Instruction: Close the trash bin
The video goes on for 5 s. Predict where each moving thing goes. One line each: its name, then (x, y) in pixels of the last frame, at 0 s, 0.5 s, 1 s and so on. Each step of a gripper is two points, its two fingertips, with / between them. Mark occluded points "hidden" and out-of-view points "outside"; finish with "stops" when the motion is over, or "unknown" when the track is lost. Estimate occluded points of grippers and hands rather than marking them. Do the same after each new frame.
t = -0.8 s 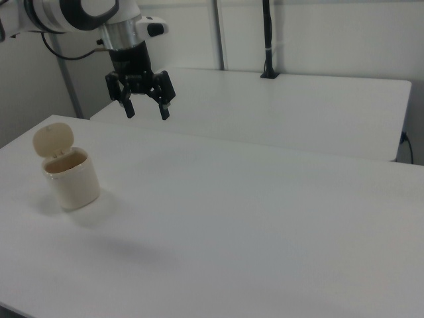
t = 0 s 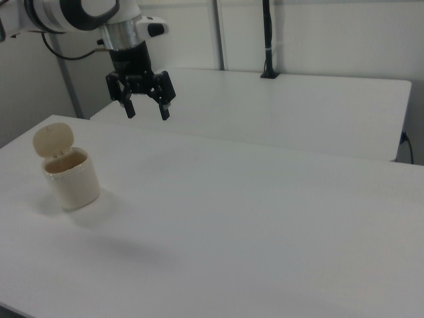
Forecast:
cream trash bin lid: (53, 140) (53, 140) (53, 140) (53, 140) (53, 140) (53, 140) (54, 141) (57, 147) (61, 153) (63, 157) (65, 159)
gripper: (166, 118)/(134, 117) (156, 123)/(147, 123) (143, 123)/(141, 123) (93, 114)/(92, 114) (59, 103)/(58, 103) (49, 117)/(48, 117) (50, 124)/(50, 124) (56, 129)/(55, 129) (58, 146)/(58, 147) (69, 158)/(69, 159) (73, 161)/(72, 161)

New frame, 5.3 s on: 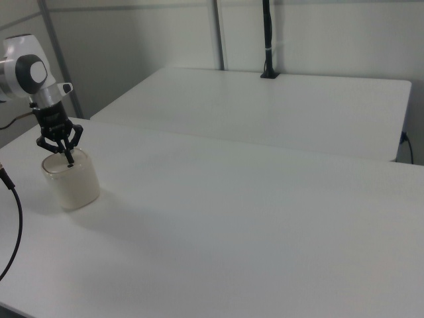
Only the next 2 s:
gripper: (73, 162)/(72, 162) (74, 159)/(73, 160) (109, 137)/(109, 137) (144, 130)/(142, 130) (156, 126)/(131, 125)

